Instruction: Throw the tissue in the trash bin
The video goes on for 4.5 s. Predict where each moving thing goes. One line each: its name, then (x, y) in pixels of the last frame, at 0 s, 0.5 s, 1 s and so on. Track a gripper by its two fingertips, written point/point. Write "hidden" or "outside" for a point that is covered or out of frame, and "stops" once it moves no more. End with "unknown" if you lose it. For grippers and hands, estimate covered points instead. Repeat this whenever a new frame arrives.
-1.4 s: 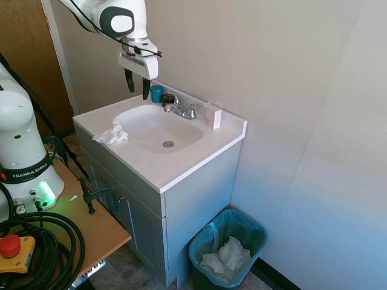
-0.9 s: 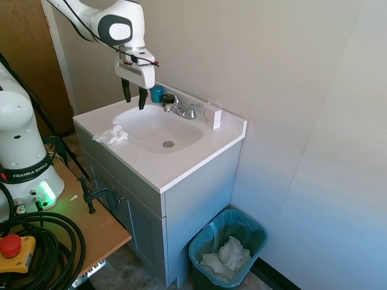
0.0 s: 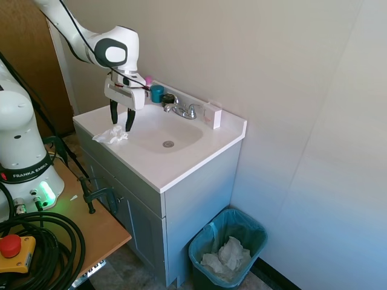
crumpled white tissue: (112, 135) (110, 137) (109, 138) (110, 140) (110, 124) (147, 92) (202, 122) (226, 157) (225, 164) (215, 243)
robot gripper: (115, 124)/(128, 131) (112, 129)/(124, 136) (111, 131)/(120, 137) (113, 133)/(117, 136) (115, 117)/(118, 119) (153, 84)/(155, 87) (209, 115)/(210, 117) (233, 150)/(234, 152) (232, 157)/(233, 159) (235, 149)/(237, 157)

